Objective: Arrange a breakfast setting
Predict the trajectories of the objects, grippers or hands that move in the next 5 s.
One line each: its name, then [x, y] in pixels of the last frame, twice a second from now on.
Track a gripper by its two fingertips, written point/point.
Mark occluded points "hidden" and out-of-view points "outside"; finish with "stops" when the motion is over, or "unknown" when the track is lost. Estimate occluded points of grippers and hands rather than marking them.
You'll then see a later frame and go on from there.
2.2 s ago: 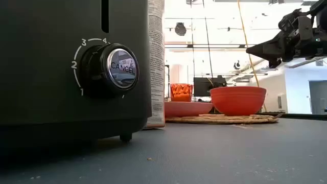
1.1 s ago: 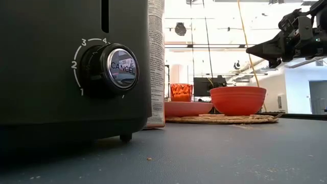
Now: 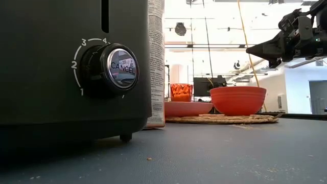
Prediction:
robot's left gripper: [94, 39]/[91, 33] [94, 38]/[91, 32] [94, 39]/[89, 28] [95, 38]/[88, 25] [91, 21]/[84, 7] [107, 46]/[105, 34] [125, 59]/[121, 48] [135, 68]/[124, 58] [136, 73]/[126, 61] [139, 66]/[130, 52] [141, 67]/[133, 54]

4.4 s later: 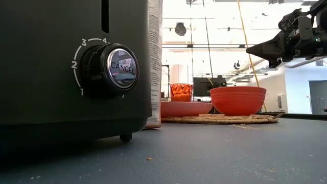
Cheerios Protein cereal box: [138, 58] [140, 58] [142, 58] [157, 59] [171, 66] [174, 56] [175, 34] [172, 17] stops
robot's left gripper: [139, 67]/[130, 53] [141, 67]/[132, 53] [141, 67]/[133, 54] [139, 64]/[135, 57] [138, 62]/[137, 60] [140, 54]/[140, 54] [139, 32]/[139, 32] [136, 21]/[136, 21] stops
robot's right gripper: [249, 56]/[249, 56] [249, 56]/[249, 56] [249, 56]/[249, 56] [249, 56]/[249, 56] [249, 56]/[249, 56] [249, 56]/[249, 56] [249, 55]/[249, 55] [249, 44]/[248, 46] [254, 22]/[248, 35] [256, 4]/[248, 24] outside/[223, 16]

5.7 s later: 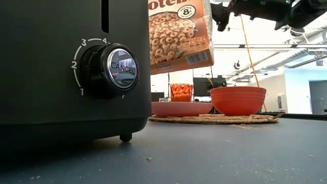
Cheerios Protein cereal box: [172, 16] [172, 16] [172, 16] [173, 11] [175, 2] [179, 0] [181, 0] [183, 0] [184, 0] stops
robot's left gripper: [137, 22]/[137, 22] [137, 22]/[137, 22] [137, 22]/[137, 22] [138, 21]/[136, 17] [139, 22]/[135, 13] [139, 26]/[136, 18] [140, 26]/[137, 19] [149, 36]/[147, 25] [155, 35]/[156, 20] [171, 23]/[174, 6] [175, 14]/outside
robot's right gripper: outside/[199, 2] outside outside outside outside outside outside outside outside outside outside

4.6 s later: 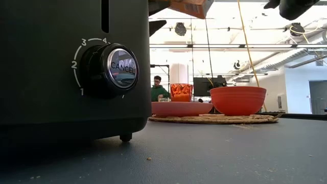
robot's left gripper: [173, 20]/[176, 4] [175, 14]/outside [178, 14]/outside [178, 11]/outside [179, 12]/outside [179, 12]/outside [178, 10]/outside [175, 1]/outside outside outside outside

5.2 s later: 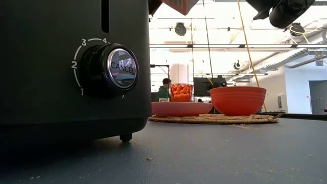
Cheerios Protein cereal box: [184, 0] [184, 0] [183, 0] [184, 0] [186, 0] [189, 6] [190, 18] [190, 19] [189, 20] [188, 29] [189, 34]
robot's left gripper: outside outside outside [166, 1]/outside [159, 12]/[158, 5] [152, 23]/[151, 16] [150, 32]/[148, 24] [148, 36]/[146, 28] [148, 26]/[147, 18] [149, 31]/[148, 22] [152, 35]/[152, 27]
robot's right gripper: outside outside outside outside/[219, 2] [231, 10]/[228, 17] [245, 32]/[240, 37] [253, 46]/[249, 50] [245, 46]/[245, 47] [238, 35]/[239, 36] [239, 37]/[239, 38] [240, 39]/[240, 38]

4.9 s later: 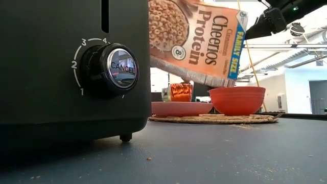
Cheerios Protein cereal box: [188, 37] [191, 22] [189, 36] [190, 30] [193, 32] [194, 34] [195, 33] [195, 31] [196, 30] [196, 31] [195, 27]
robot's left gripper: [151, 37]/[151, 29] [153, 30]/[153, 21] [152, 30]/[152, 22] [154, 31]/[154, 22] [155, 28]/[156, 19] [157, 28]/[157, 20] [157, 28]/[157, 21] [157, 27]/[157, 20] [159, 27]/[159, 20] [158, 27]/[159, 21] [158, 21]/[158, 14]

